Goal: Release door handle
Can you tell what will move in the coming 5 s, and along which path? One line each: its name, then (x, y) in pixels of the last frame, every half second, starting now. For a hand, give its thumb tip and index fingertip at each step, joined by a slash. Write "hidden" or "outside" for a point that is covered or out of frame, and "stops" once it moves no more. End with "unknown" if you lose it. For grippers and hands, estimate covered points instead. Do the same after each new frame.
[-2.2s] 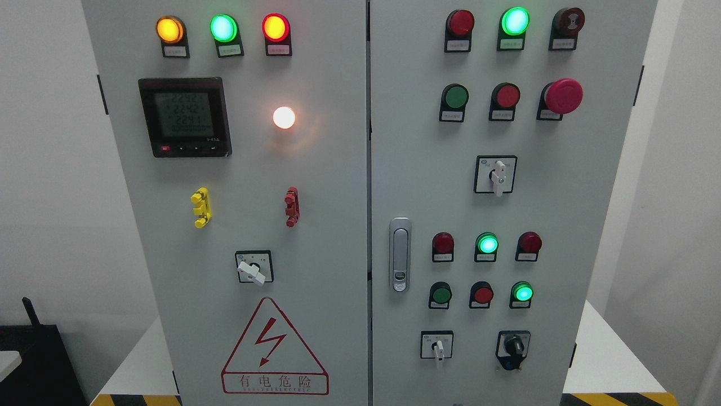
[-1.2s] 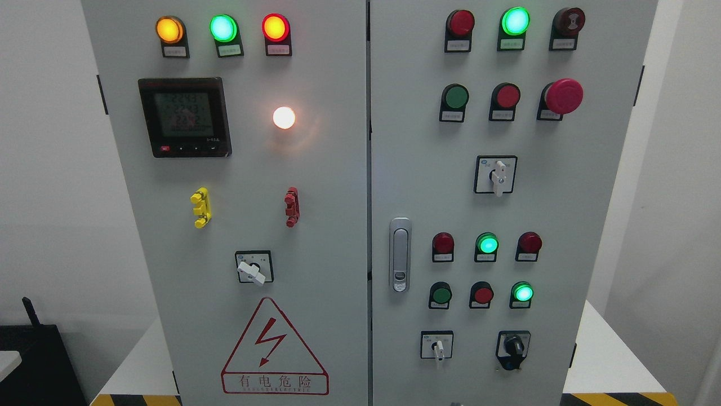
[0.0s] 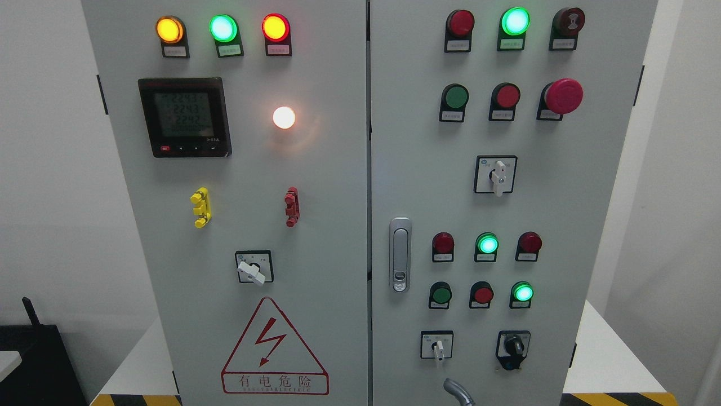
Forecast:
grey robot hand: (424, 405)/(446, 382) (415, 405)/(438, 359) (407, 398)/(432, 335) (399, 377)/(426, 311) (388, 363)/(414, 297) (381, 355)/(406, 291) (377, 353)/(399, 287) stops

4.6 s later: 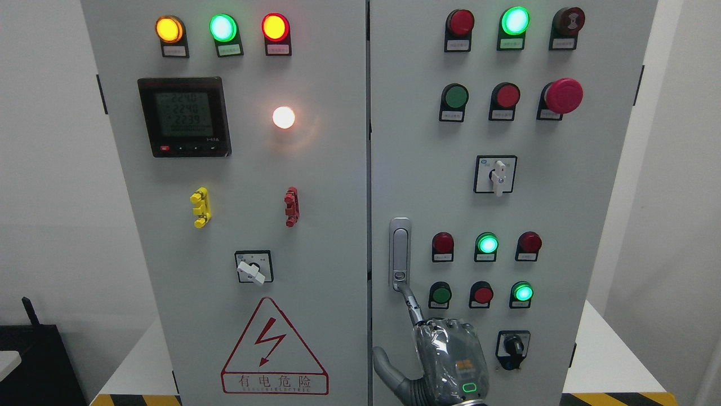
grey robot hand: (377, 347)/(400, 283) (377, 349)/(400, 284) (376, 349)/(400, 284) (376, 348)/(399, 283) (377, 345)/(398, 282) (379, 350)/(400, 284) (379, 354)/(401, 288) (381, 355)/(403, 290) (382, 360)/(401, 300) (386, 342)/(404, 314) (392, 330)/(420, 331)

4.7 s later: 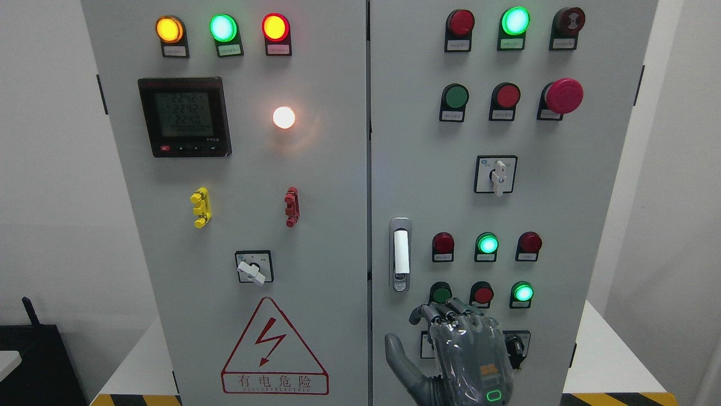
grey robot hand: (390, 335)/(411, 320) (393, 326)/(427, 338) (397, 317)/(432, 339) (400, 310)/(436, 339) (401, 306)/(437, 335) (395, 298)/(433, 326) (388, 287)/(428, 316) (384, 280)/(424, 308) stops

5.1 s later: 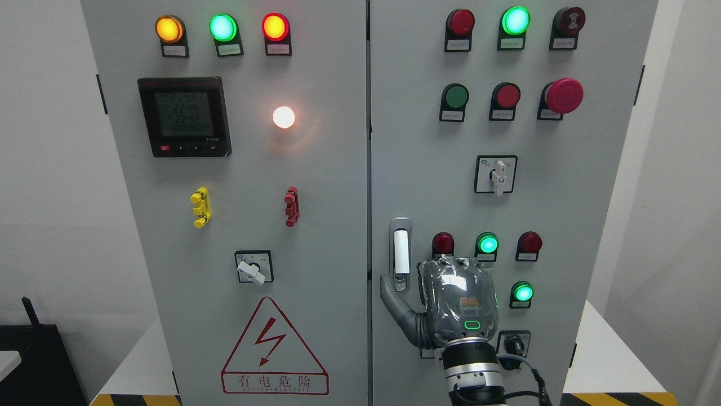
grey robot hand: (383, 275)/(424, 303) (383, 273)/(425, 302) (384, 272)/(425, 300) (385, 272)/(426, 300) (389, 272)/(428, 300) (391, 271)/(431, 299) (393, 271)/(433, 299) (393, 270)/(435, 298) (394, 269)/(436, 298) (397, 268)/(438, 297) (400, 267)/(442, 296)

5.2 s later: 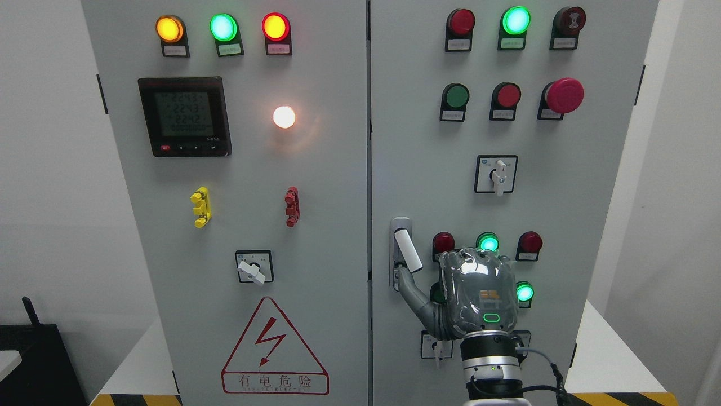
grey robot hand: (402, 267)/(444, 295) (404, 266)/(446, 295) (407, 266)/(448, 295) (411, 265)/(452, 293) (416, 262)/(457, 290) (419, 260)/(459, 286) (421, 258)/(461, 283) stops

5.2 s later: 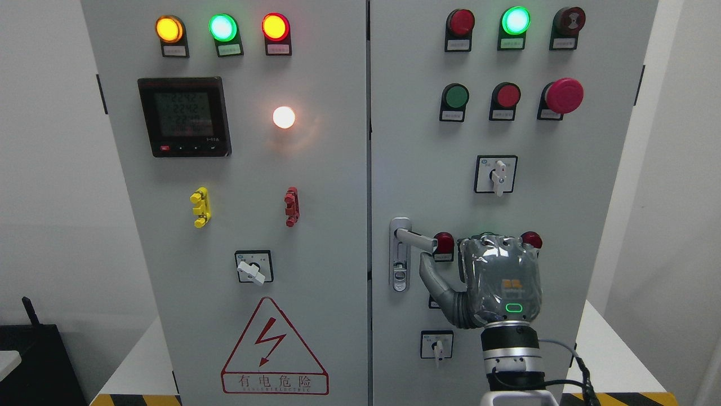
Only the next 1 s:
grey robot hand: (425, 255)/(463, 281) (427, 301)/(465, 320) (432, 335)/(458, 321)

